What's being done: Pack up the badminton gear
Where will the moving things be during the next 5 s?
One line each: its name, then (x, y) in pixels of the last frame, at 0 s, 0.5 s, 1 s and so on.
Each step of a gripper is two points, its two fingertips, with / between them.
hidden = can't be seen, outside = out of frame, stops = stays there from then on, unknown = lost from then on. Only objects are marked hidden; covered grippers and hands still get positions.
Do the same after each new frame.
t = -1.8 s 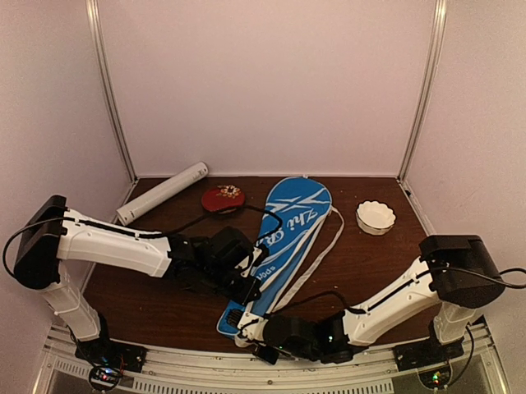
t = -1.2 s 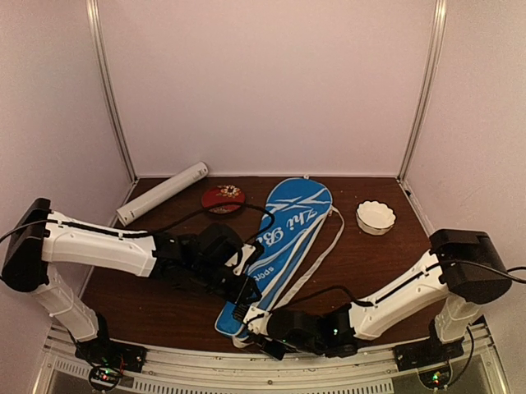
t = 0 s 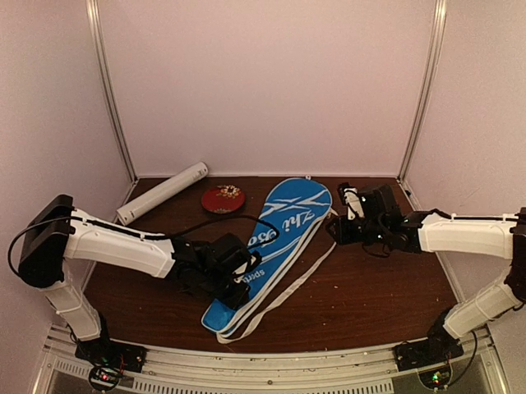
blue racket bag: (275, 247) (270, 245) (270, 245) (269, 245) (265, 245) (255, 248) stops
robot's left gripper: (241, 299)/(245, 301) (228, 294)/(233, 297) (227, 294)/(232, 297) (227, 294)/(232, 297) (219, 295)/(224, 298) (189, 293)/(196, 297) (193, 287)/(203, 292) (193, 285)/(203, 289) (195, 284)/(204, 289) (194, 284)/(203, 289) (187, 280)/(199, 285)
robot's right gripper: (326, 228)/(334, 227) (323, 228)/(331, 227) (325, 222)/(331, 222) (328, 219)/(334, 219) (331, 227)/(337, 227) (329, 245)/(335, 244) (317, 230)/(325, 231) (319, 232)/(325, 234) (321, 228)/(325, 230) (320, 229)/(321, 229) (319, 230)/(319, 230)

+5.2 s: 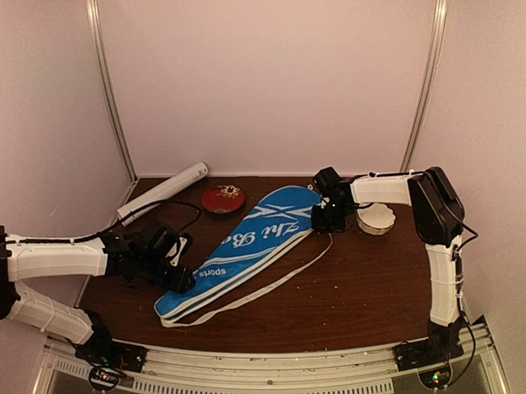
blue racket bag: (252, 246) (253, 247) (258, 247) (266, 240) (271, 235) (273, 236) (277, 234) (281, 232) (281, 235) (279, 238) (279, 238)
robot's left gripper: (181, 280)/(194, 284) (183, 289)/(195, 292) (190, 288)/(200, 290) (205, 285)/(215, 287) (200, 275)/(214, 281) (199, 308)/(207, 311) (207, 306)/(215, 308) (208, 305)/(217, 306) (210, 303)/(219, 304) (208, 303)/(218, 303) (201, 292)/(215, 293)
robot's right gripper: (319, 231)/(319, 231) (316, 232)/(317, 232) (296, 253)/(296, 253) (296, 252)/(296, 252) (304, 236)/(304, 236) (298, 247)/(298, 247) (262, 284)/(262, 284) (245, 298)/(245, 298) (234, 325)/(234, 325) (228, 330)/(228, 330) (239, 323)/(250, 318)

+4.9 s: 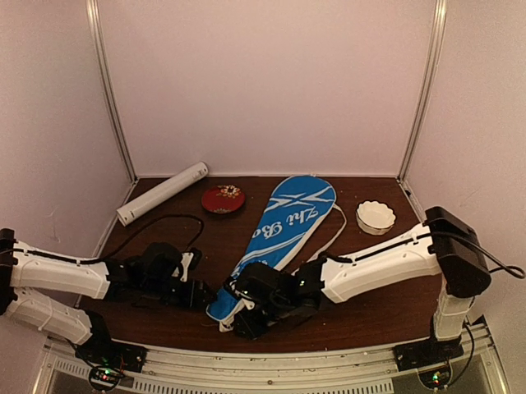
blue racket bag: (279, 238) (279, 240) (283, 241) (291, 244) stops
white shuttlecock tube: (162, 193) (162, 193) (162, 193) (162, 193) (162, 193) (162, 193) (163, 195) (164, 199) (168, 186) (257, 206) (317, 235)
robot's left gripper: (202, 296)/(216, 297) (212, 285)/(227, 289) (230, 287)/(242, 291) (250, 268)/(265, 276) (157, 181)/(182, 181) (135, 187)/(158, 187) (141, 198)/(162, 198) (148, 214)/(167, 217) (148, 203)/(163, 203) (260, 221)/(279, 223) (304, 258)/(322, 259)
robot's right gripper: (236, 330)/(246, 324) (274, 278)/(285, 278) (290, 260)/(300, 262) (306, 246)/(317, 248) (308, 237)/(323, 238) (309, 230)/(326, 232) (308, 231)/(325, 233) (308, 230)/(324, 231) (313, 222)/(330, 224) (345, 219)/(362, 223) (353, 241)/(372, 244)

